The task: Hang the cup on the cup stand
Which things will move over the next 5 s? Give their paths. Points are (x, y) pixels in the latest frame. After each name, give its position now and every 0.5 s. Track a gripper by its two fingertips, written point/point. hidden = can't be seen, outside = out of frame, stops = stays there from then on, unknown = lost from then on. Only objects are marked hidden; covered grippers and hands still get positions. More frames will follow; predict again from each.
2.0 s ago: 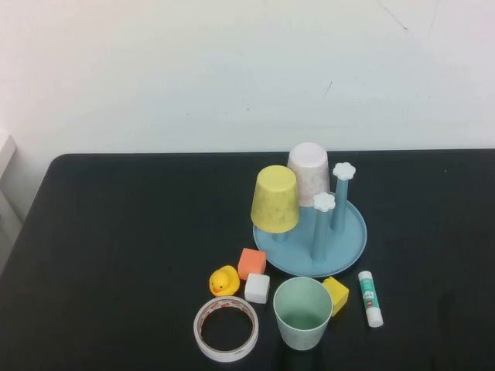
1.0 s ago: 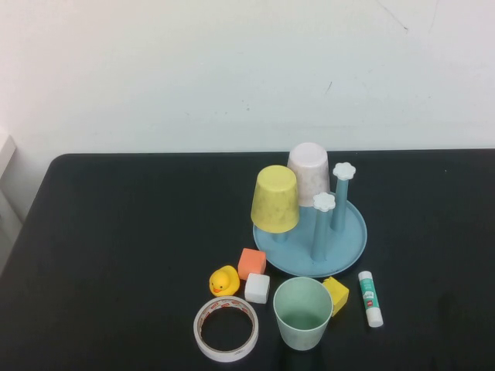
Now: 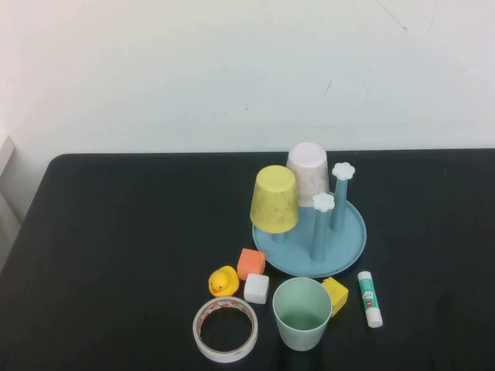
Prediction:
green cup: (302, 313) (302, 313) (302, 313) (302, 313) (302, 313) (298, 296) (284, 282) (239, 303) (186, 234) (133, 157) (142, 153)
robot's left gripper: outside (49, 253)/(49, 253) (200, 231)/(200, 231) (297, 261)/(332, 286) (308, 283)/(338, 300) (317, 299)/(322, 302) (314, 257)/(315, 258) (245, 266)/(247, 267) (156, 170)/(158, 171) (98, 118)/(100, 119) (109, 118)/(111, 119)
robot's right gripper: outside outside outside outside outside outside outside outside outside outside (345, 194)/(348, 217)

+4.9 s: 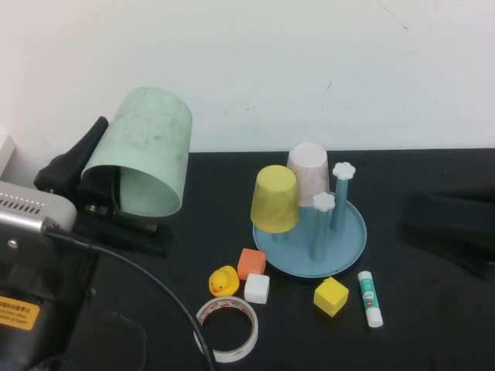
green cup: (142, 153) (142, 152) (142, 151) (141, 149) (199, 106) (298, 101) (333, 130) (327, 162) (324, 191) (333, 213) (364, 187)
blue cup stand: (311, 226) (311, 226) (311, 226) (311, 226) (311, 226) (311, 226) (311, 226) (311, 226) (311, 226) (314, 229) (325, 240)
yellow cup: (275, 199) (275, 199) (275, 199) (275, 199) (275, 199) (275, 199) (275, 199) (275, 199) (276, 199) (281, 203) (295, 215)
pale pink cup: (308, 175) (308, 175) (308, 175) (308, 175) (308, 175) (308, 175) (308, 175) (308, 175) (308, 174) (311, 176) (321, 186)
glue stick: (370, 299) (370, 299) (370, 299) (370, 299) (370, 299) (370, 299) (370, 299) (370, 299) (370, 299) (372, 300) (383, 303)
robot's left gripper: (108, 119)/(111, 119) (110, 118)/(113, 118) (110, 116)/(113, 117) (109, 114)/(112, 115) (91, 113)/(126, 120) (146, 216)/(150, 218) (180, 281)/(180, 282) (181, 284)/(181, 284) (187, 301)/(188, 301) (198, 344)/(199, 344) outside
robot's right gripper: (404, 206)/(402, 223) (199, 101)/(214, 140) (134, 90)/(159, 130) (111, 101)/(135, 141) (146, 80)/(165, 107) (295, 85)/(302, 75) (307, 124)/(322, 100) (299, 168)/(308, 142) (301, 195)/(308, 167) (311, 211)/(320, 186) (360, 166)/(368, 140)

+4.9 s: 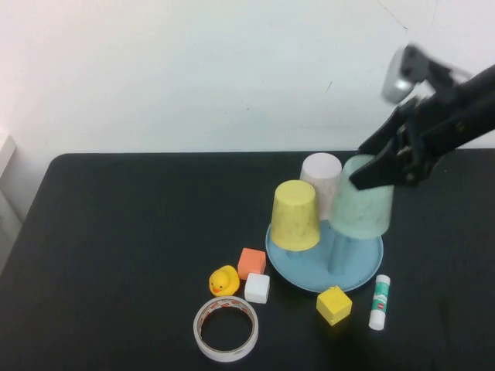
green cup: (362, 197) (370, 146) (358, 159) (346, 172) (337, 220) (335, 230) (332, 231) stops
blue cup stand: (325, 240) (325, 240) (325, 240) (325, 240) (316, 239) stops
yellow cup: (295, 216) (294, 214) (293, 214) (292, 214) (282, 210) stops
glue stick: (380, 302) (398, 307) (403, 308) stops
robot's right gripper: (352, 182)/(359, 158) (375, 122)/(386, 86) (366, 122)/(383, 89) (344, 160)/(359, 132) (330, 193)/(342, 162) (332, 176)/(345, 144) (384, 90)/(385, 89) (487, 153)/(487, 152) outside outside outside

